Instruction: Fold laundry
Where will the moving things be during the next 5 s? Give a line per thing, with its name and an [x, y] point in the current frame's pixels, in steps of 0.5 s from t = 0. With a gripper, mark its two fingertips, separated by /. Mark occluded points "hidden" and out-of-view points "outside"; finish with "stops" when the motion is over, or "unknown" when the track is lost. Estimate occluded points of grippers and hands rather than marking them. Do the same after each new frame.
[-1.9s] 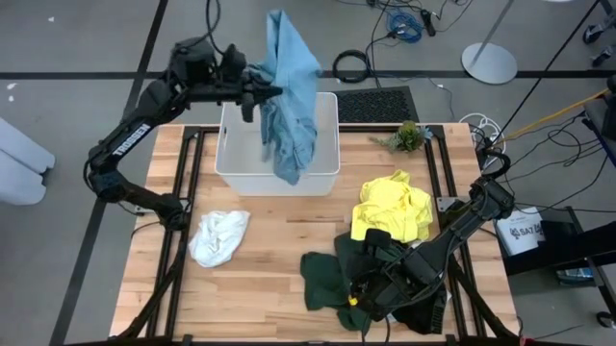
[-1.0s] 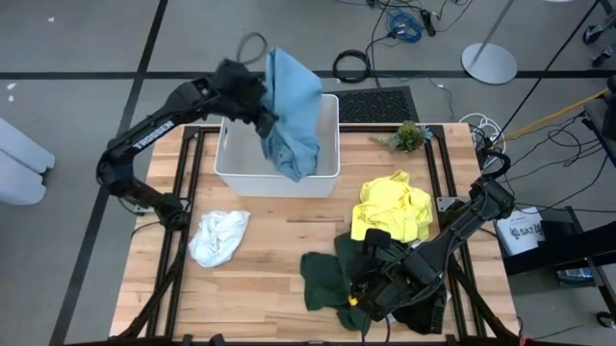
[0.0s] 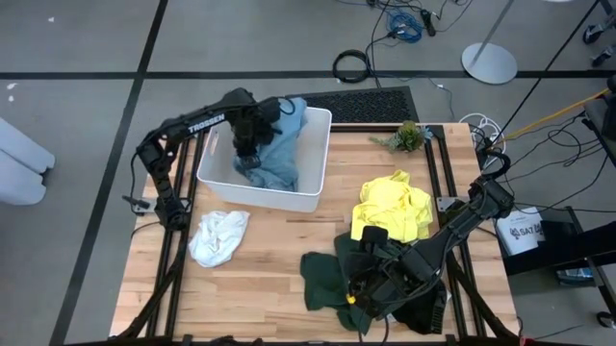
light blue shirt: [273, 147] [281, 159] [285, 169] [277, 170] [280, 175] [284, 177] [277, 164] [280, 162] [282, 161] [285, 160] [287, 159]
white plastic bin: [265, 156] [273, 173] [278, 186] [273, 186] [275, 182] [278, 175] [273, 161] stops
robot's left gripper: [246, 158]/[246, 159] [251, 174]/[251, 174] [256, 153]/[256, 154] [256, 145]/[255, 146] [269, 162]/[268, 163] [278, 163]/[278, 164] [270, 152]/[270, 156] [278, 146]/[277, 155] [269, 132]/[268, 142] [261, 177]/[256, 186] [276, 210]/[272, 217]

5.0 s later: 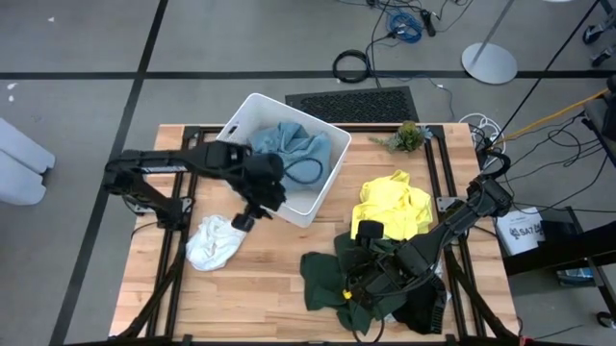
light blue shirt: [287, 159] [288, 159] [289, 155] [291, 148] [290, 145] stops
white plastic bin: [277, 160] [277, 160] [280, 157] [283, 152] [283, 149] stops
robot's left gripper: [276, 210]/[272, 217] [278, 215]/[278, 216] [296, 209]/[296, 209] [312, 183]/[312, 184] [308, 176]/[308, 177] [266, 215]/[266, 215] [269, 233]/[268, 234] [285, 245]/[285, 246] [284, 250]/[283, 252] [291, 244]/[290, 258] [271, 223]/[273, 235]
robot's right gripper: [346, 263]/[349, 244] [345, 264]/[347, 245] [344, 263]/[347, 244] [344, 263]/[347, 244] [344, 263]/[347, 244] [344, 263]/[347, 244] [335, 270]/[339, 251] [348, 266]/[357, 250] [369, 257]/[381, 244] [387, 251]/[399, 240] [388, 257]/[392, 254]

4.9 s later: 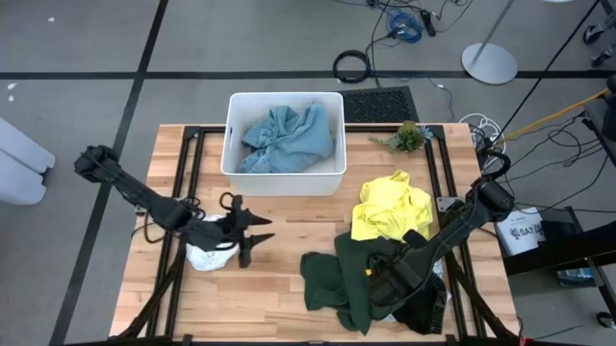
dark green garment: [348, 281] [343, 283] [338, 285] [333, 288] [330, 287] [329, 286] [329, 286] [329, 286] [326, 284] [310, 271] [277, 254]
yellow shirt: [392, 209] [387, 209] [383, 210] [381, 212] [380, 212] [380, 212] [380, 212] [380, 212] [378, 213] [369, 216] [362, 217]
robot's left gripper: [273, 223]/[275, 235] [272, 232]/[272, 245] [277, 248]/[276, 261] [292, 257]/[290, 270] [298, 255]/[297, 268] [300, 227]/[304, 237] [298, 233]/[302, 242] [299, 234]/[302, 244] [303, 245]/[303, 246] [295, 239]/[295, 240] [229, 179]/[229, 179]
robot's right gripper: [389, 257]/[394, 252] [354, 256]/[354, 256] [296, 268]/[296, 268] [294, 266]/[294, 264] [299, 272]/[301, 255] [312, 267]/[315, 252] [311, 266]/[315, 251] [311, 266]/[314, 251] [311, 266]/[314, 250] [314, 270]/[318, 254] [315, 263]/[319, 248]

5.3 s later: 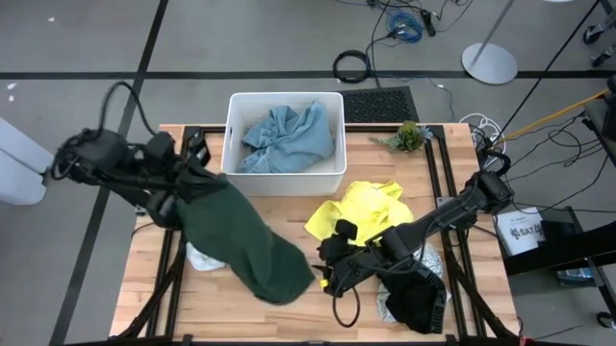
dark green garment: [242, 240] [258, 253] [260, 254] [261, 248] [269, 205] [270, 239] [271, 266] [274, 266] stops
robot's left gripper: [230, 182]/[230, 182] [232, 195]/[231, 196] [234, 196]/[234, 197] [237, 195]/[236, 196] [237, 158]/[237, 159] [226, 242]/[226, 243] [229, 272]/[230, 274] [232, 272]/[233, 285] [261, 258]/[255, 277] [212, 261]/[212, 277] [238, 252]/[235, 269]
robot's right gripper: [314, 265]/[317, 250] [306, 262]/[311, 250] [304, 259]/[310, 248] [309, 242]/[310, 242] [315, 173]/[315, 173] [331, 270]/[331, 270] [337, 297]/[337, 297] stops

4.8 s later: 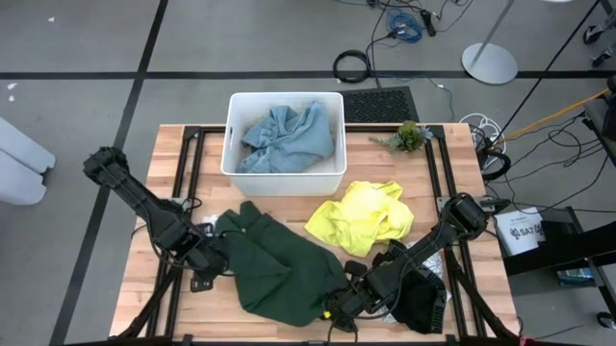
dark green garment: [277, 264] [277, 264] [277, 264] [279, 264] [284, 264] [282, 257] [276, 236] [279, 212] [283, 188] [273, 255] [275, 271]
robot's left gripper: [216, 256]/[216, 272] [267, 238]/[266, 256] [285, 225]/[283, 240] [287, 231]/[285, 244] [289, 229]/[289, 230] [268, 222]/[268, 224] [238, 215]/[237, 217] [237, 197]/[237, 199] [238, 179]/[238, 181] [248, 256]/[248, 257] [250, 286]/[250, 287]
robot's right gripper: [337, 299]/[337, 299] [337, 298]/[337, 298] [334, 300]/[334, 300] [335, 302]/[335, 302] [335, 301]/[335, 301] [342, 282]/[342, 282] [342, 225]/[342, 225] [359, 196]/[359, 196] [354, 181]/[354, 181] [354, 276]/[354, 276] [362, 305]/[366, 291]

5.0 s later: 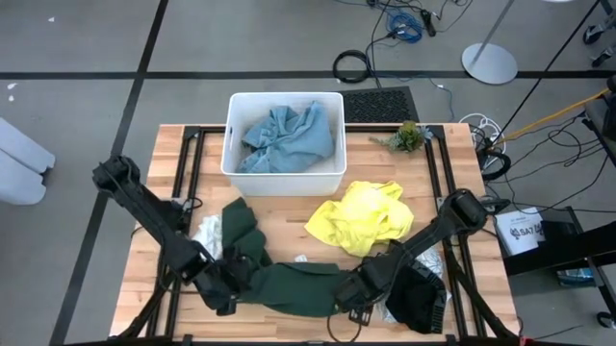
dark green garment: [275, 271] [276, 272] [277, 272] [275, 271] [277, 266] [275, 264] [265, 273] [260, 271] [258, 271] [263, 271] [271, 273]
robot's left gripper: [250, 286]/[250, 287] [252, 291]/[252, 292] [251, 292]/[251, 293] [251, 292]/[250, 293] [267, 284]/[267, 285] [256, 243]/[256, 244] [233, 265]/[233, 265] [225, 278]/[224, 279] [228, 279]/[228, 281] [233, 284]/[233, 286] [241, 292]/[240, 294]
robot's right gripper: [362, 305]/[366, 291] [341, 286]/[346, 271] [342, 286]/[346, 274] [341, 287]/[341, 287] [333, 260]/[333, 260] [333, 204]/[333, 204] [344, 254]/[344, 254] [305, 270]/[307, 261] [298, 263]/[303, 247] [302, 255]/[302, 255] [317, 232]/[317, 232]

